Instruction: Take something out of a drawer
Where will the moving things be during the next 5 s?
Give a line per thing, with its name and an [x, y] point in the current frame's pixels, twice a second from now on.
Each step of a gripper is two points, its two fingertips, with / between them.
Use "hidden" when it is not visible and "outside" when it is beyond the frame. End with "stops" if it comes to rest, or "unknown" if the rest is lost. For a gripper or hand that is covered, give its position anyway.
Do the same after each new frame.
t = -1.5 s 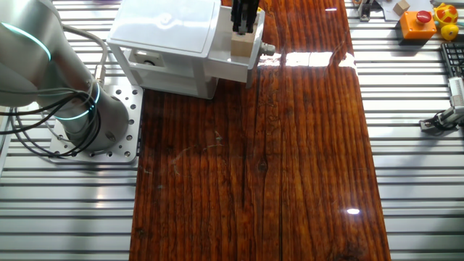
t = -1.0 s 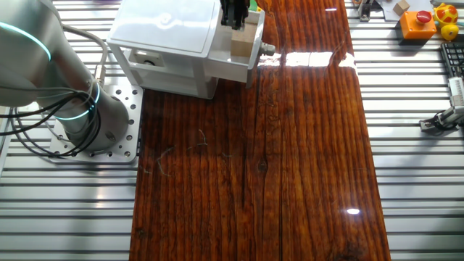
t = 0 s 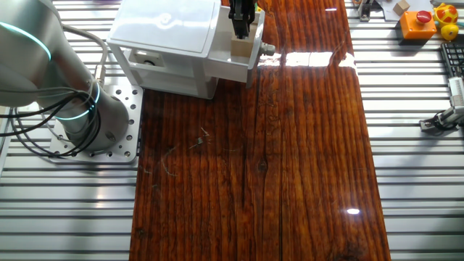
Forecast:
gripper: [250, 17]/[246, 37] [250, 17]/[246, 37] [250, 17]/[246, 37] [250, 17]/[246, 37] [244, 20]/[240, 40] [243, 21]/[240, 41] [244, 22]/[241, 42] [245, 20]/[241, 46] [245, 23]/[241, 49] [245, 23]/[241, 48] [241, 27]/[239, 46]

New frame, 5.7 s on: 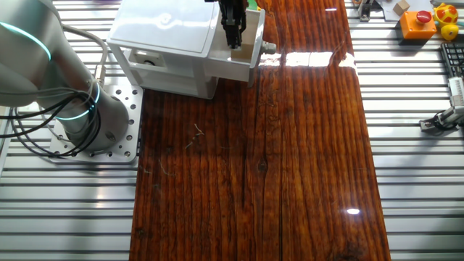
wooden block: [243, 44] [243, 44] [241, 44] [238, 41] [235, 39] [233, 37] [240, 46] [255, 70] [263, 86] [264, 92] [265, 96]
gripper: [241, 23]/[238, 49] [245, 25]/[241, 51] [243, 30]/[240, 48] [235, 23]/[232, 42] [234, 23]/[233, 43] [227, 19]/[225, 40] [236, 24]/[239, 47] [260, 57]/[268, 79] [270, 78]/[282, 98] [269, 80]/[280, 99] [263, 83]/[274, 102]

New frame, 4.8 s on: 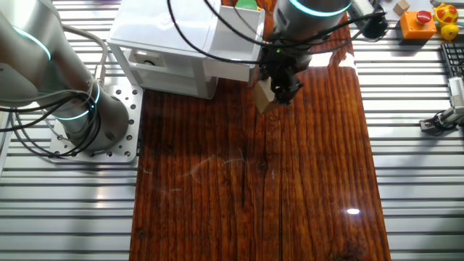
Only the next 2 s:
wooden block: [265, 96] [265, 95] [265, 95] [266, 99] [269, 107]
gripper: [264, 83]/[275, 103] [266, 82]/[277, 101] [265, 82]/[277, 101] [264, 86]/[277, 104] [267, 98]/[281, 114]

